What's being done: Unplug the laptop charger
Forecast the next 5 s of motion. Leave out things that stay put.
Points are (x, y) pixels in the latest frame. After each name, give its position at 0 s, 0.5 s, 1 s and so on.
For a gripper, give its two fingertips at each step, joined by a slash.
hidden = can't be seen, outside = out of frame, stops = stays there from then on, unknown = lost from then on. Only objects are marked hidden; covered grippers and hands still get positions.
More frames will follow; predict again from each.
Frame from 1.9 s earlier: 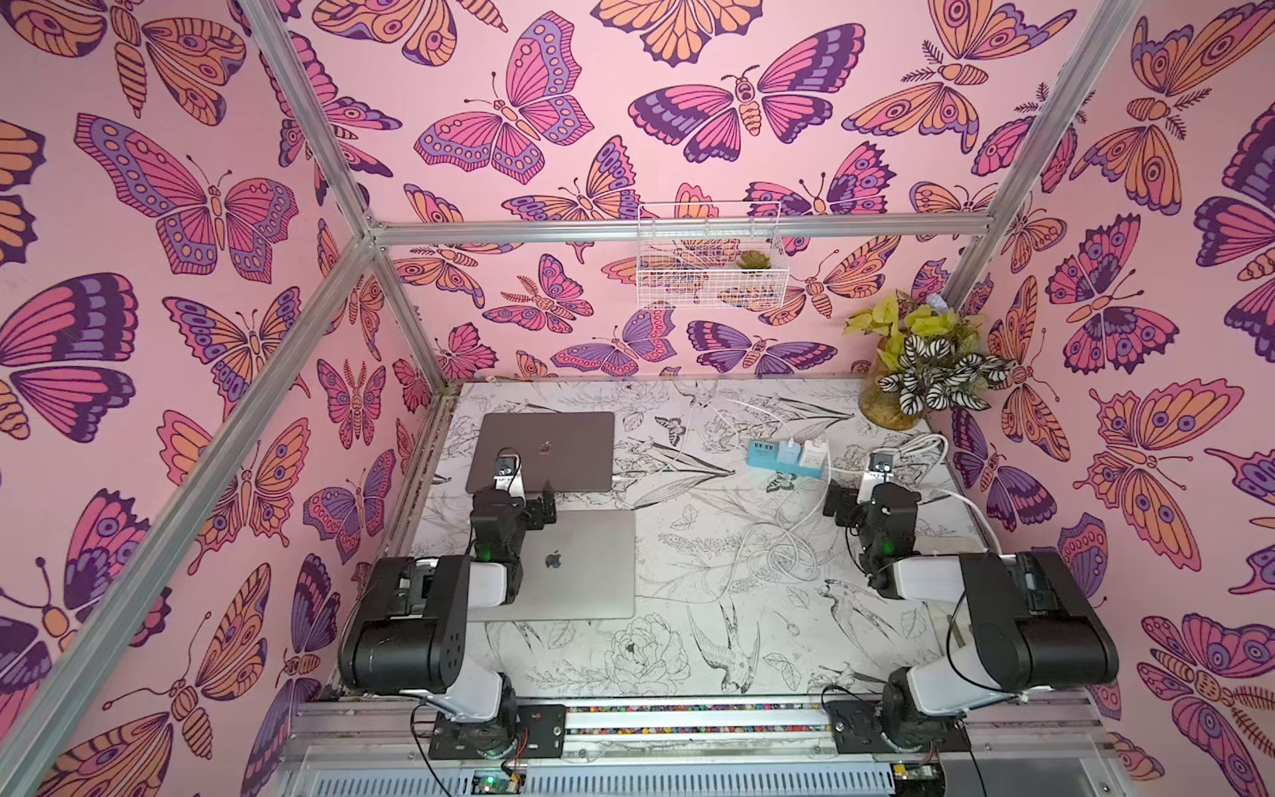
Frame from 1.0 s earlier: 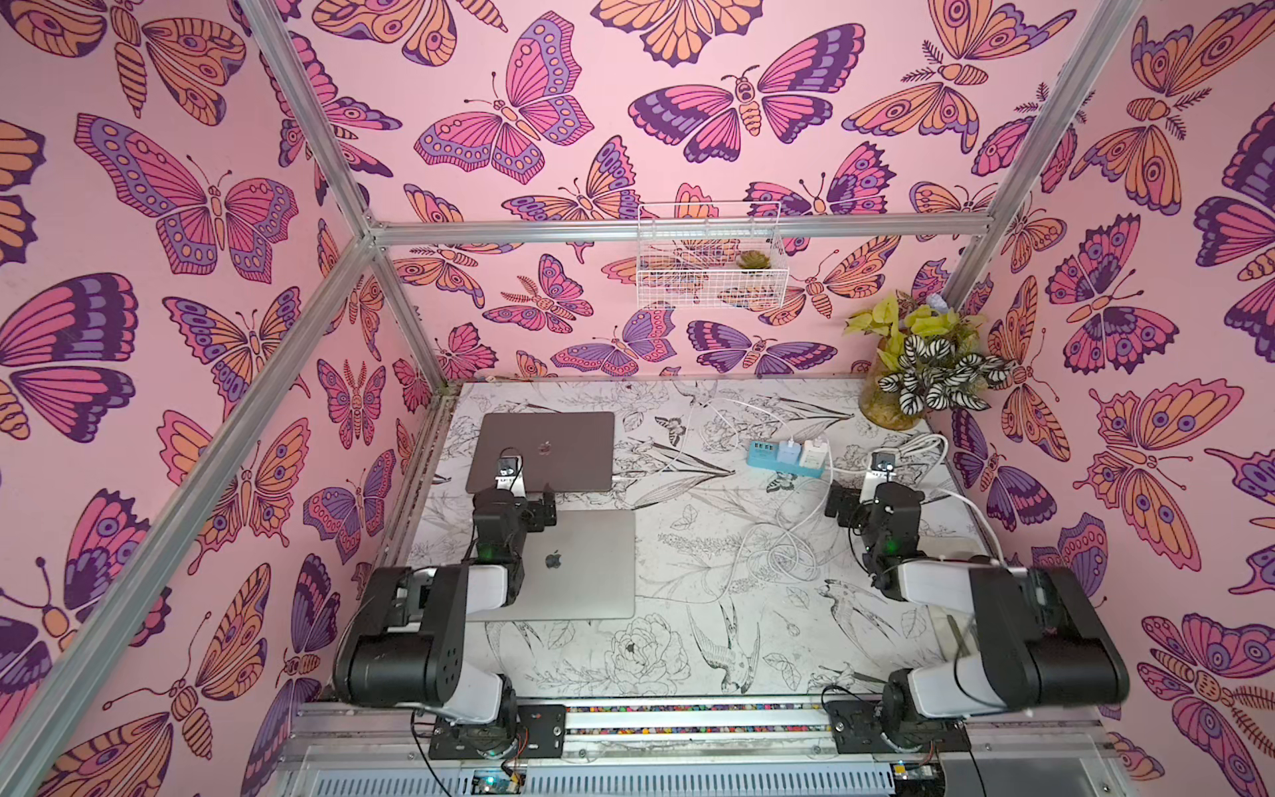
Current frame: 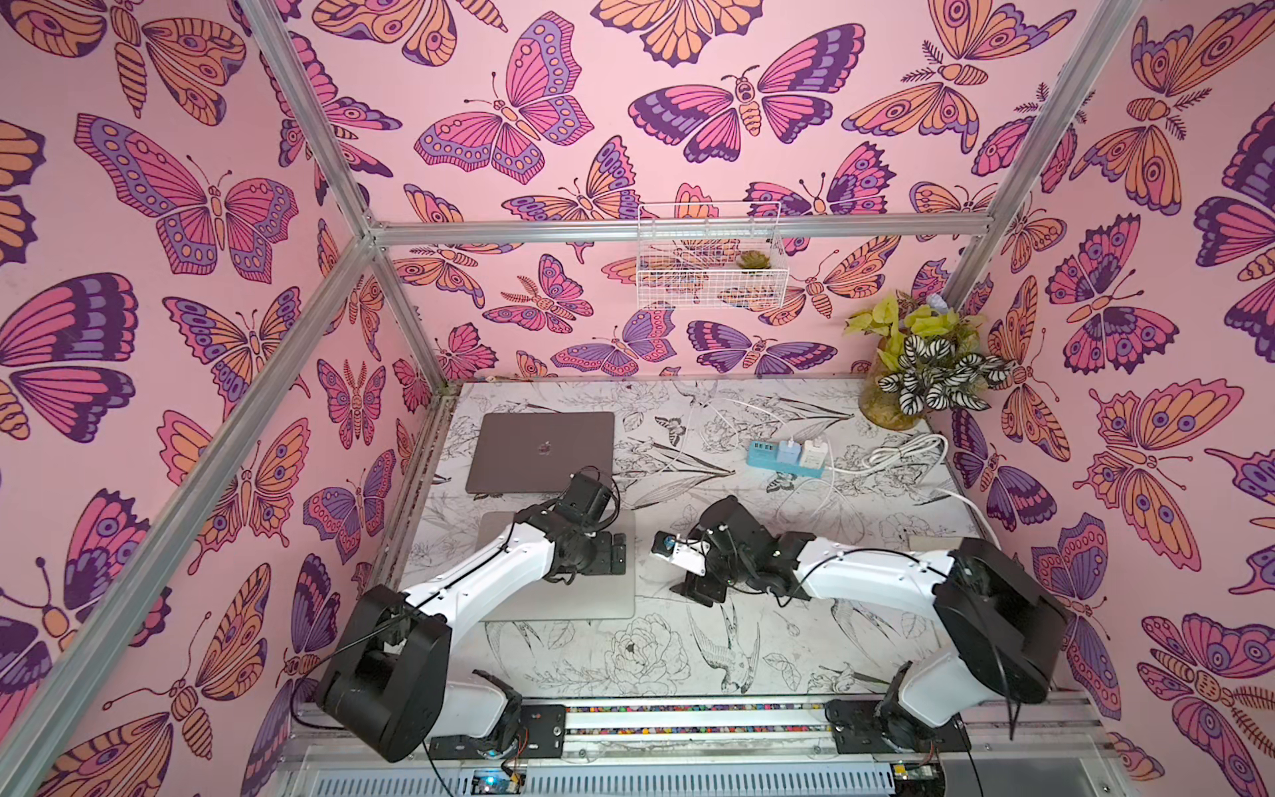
robot's left gripper: (569, 560)/(618, 558) (573, 562)/(622, 560) (578, 559)/(626, 558) (601, 564)/(649, 569) (589, 557)/(635, 558) (569, 552)/(616, 552) (610, 475)/(652, 485) (739, 393)/(769, 410) (793, 420)/(816, 432) (786, 427)/(810, 437) (782, 435)/(805, 444)
robot's right gripper: (672, 590)/(680, 553) (666, 607)/(666, 584) (666, 602)/(666, 601) (679, 589)/(679, 588) (681, 594)/(681, 593) (687, 596)/(691, 583) (724, 491)/(735, 484) (815, 388)/(828, 390) (814, 417)/(824, 419) (812, 431)/(819, 432) (811, 439)/(818, 440)

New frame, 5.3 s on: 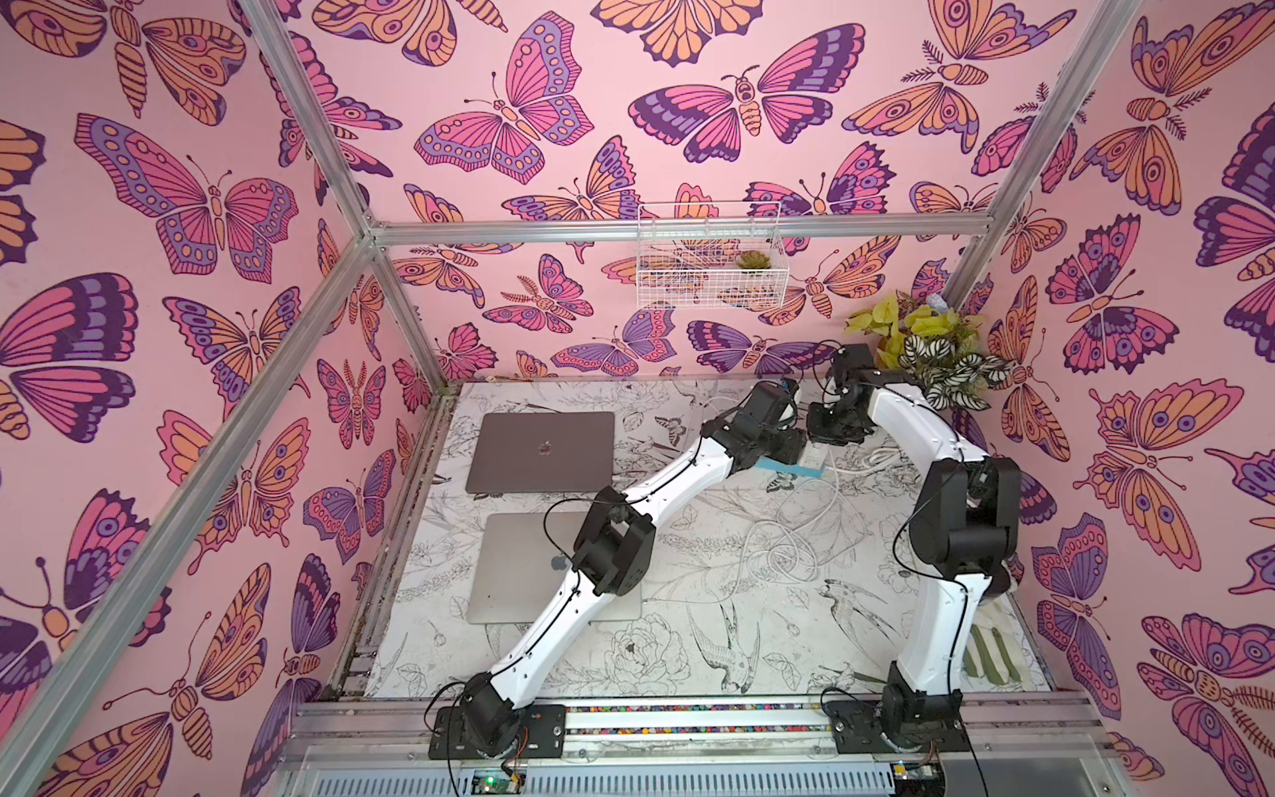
robot's left gripper: (784, 433)/(808, 441) (789, 440)/(813, 446) (790, 439)/(815, 445) (791, 440)/(815, 446) (789, 439)/(813, 446) (787, 437)/(812, 445) (783, 454)/(806, 465) (782, 461)/(805, 473) (778, 463)/(803, 475) (771, 427)/(799, 437) (766, 440)/(794, 449)

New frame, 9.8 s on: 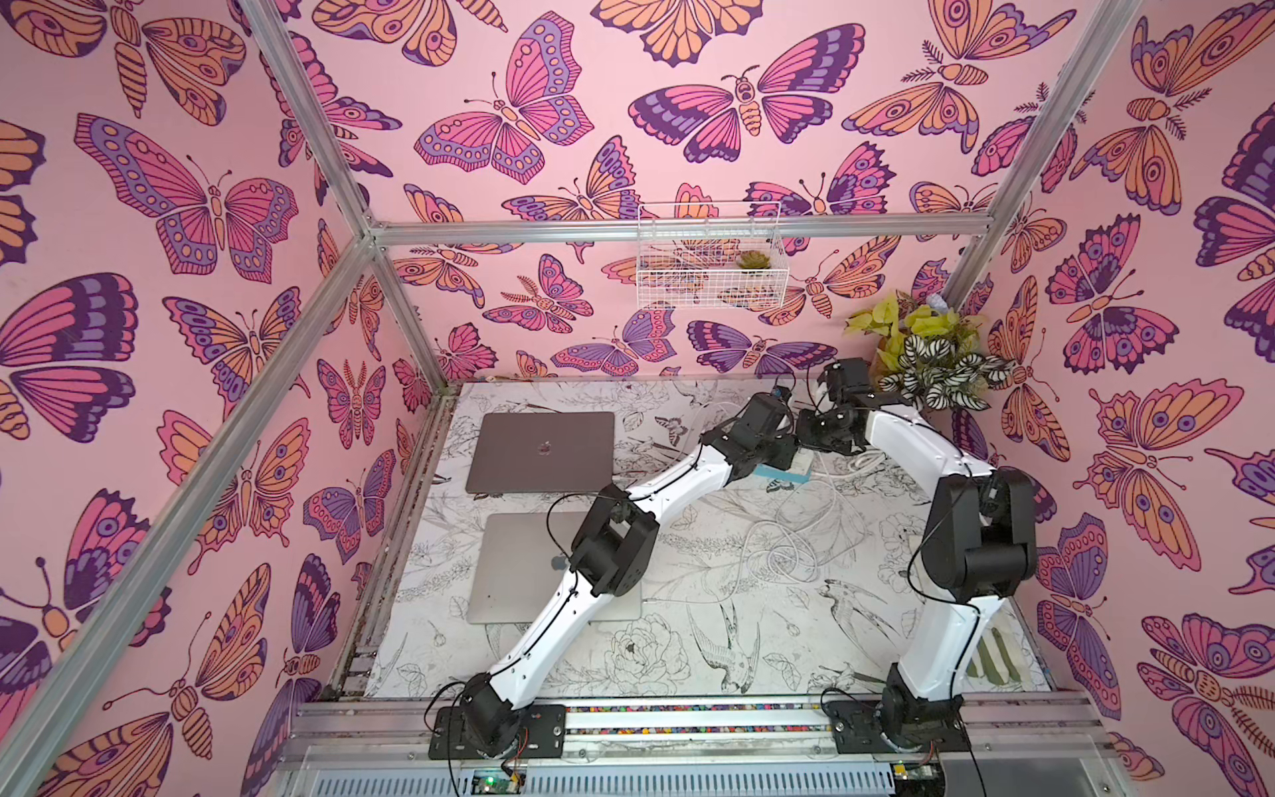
white laptop charger brick: (801, 460) (803, 462) (803, 462) (803, 460) (800, 462) (799, 462) (799, 463) (799, 464) (801, 457) (793, 463) (752, 535)
robot's left gripper: (780, 442)/(799, 448) (782, 445)/(801, 451) (782, 445)/(804, 453) (772, 438)/(807, 453) (748, 415)/(788, 431) (688, 484)/(724, 497) (681, 481)/(718, 493) (679, 478)/(716, 490) (680, 475)/(717, 487) (676, 475)/(713, 486) (610, 456)/(646, 456)
robot's right gripper: (799, 440)/(801, 440) (800, 424)/(802, 424) (811, 469)/(812, 469) (756, 533)/(772, 537) (807, 434)/(830, 441) (788, 440)/(813, 445) (791, 445)/(809, 448) (790, 451)/(813, 455) (791, 452)/(813, 455) (794, 435)/(817, 438) (735, 539)/(754, 544)

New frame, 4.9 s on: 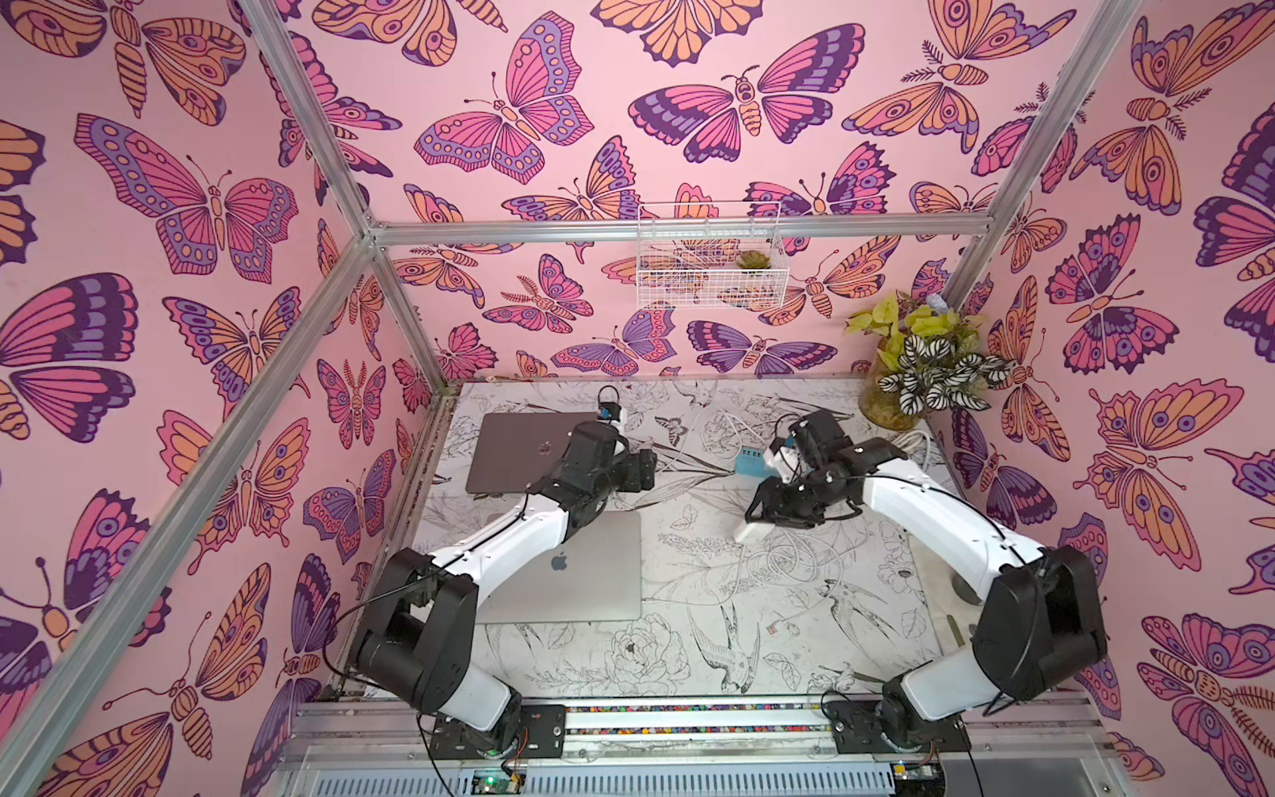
white laptop charger brick: (753, 530) (746, 556) (737, 562) stops
robot's left gripper: (618, 455)/(656, 457) (610, 464)/(645, 464) (574, 478)/(612, 471) (577, 434)/(618, 430) (581, 447)/(621, 444) (580, 449)/(621, 447) (580, 449)/(621, 447) (580, 449)/(620, 448) (604, 420)/(647, 419) (722, 437)/(749, 445) (725, 440)/(753, 448)
robot's right gripper: (747, 518)/(767, 522) (728, 558)/(747, 564) (719, 512)/(753, 511) (652, 452)/(670, 436) (646, 480)/(652, 459) (646, 476)/(647, 475) (651, 474)/(651, 474) (672, 454)/(672, 454) (706, 367)/(722, 357) (776, 432)/(793, 432) (771, 440)/(777, 440)

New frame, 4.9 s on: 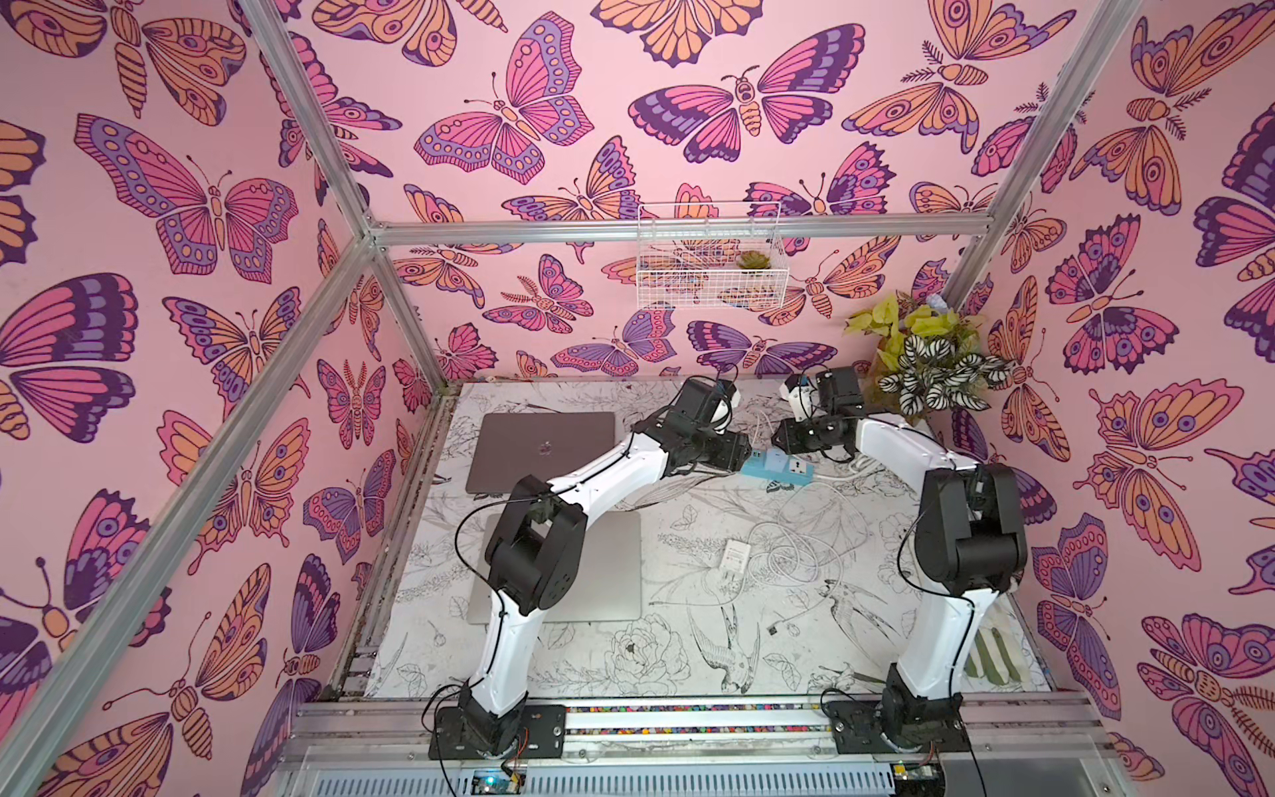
robot's left gripper: (724, 442)/(752, 450) (725, 442)/(754, 450) (724, 445)/(754, 453) (723, 444)/(753, 452) (722, 445)/(753, 453) (706, 437)/(739, 432) (741, 442)/(742, 442) (681, 446)/(681, 446) (641, 453)/(642, 453) (649, 441)/(651, 441) (649, 433)/(688, 424)
robot's right gripper: (772, 440)/(778, 440) (768, 437)/(786, 435) (774, 426)/(798, 425) (790, 427)/(815, 427) (805, 412)/(832, 417) (789, 421)/(810, 428) (792, 415)/(812, 421) (791, 418)/(810, 424) (788, 417)/(806, 423) (775, 421)/(793, 425) (768, 427)/(797, 431)

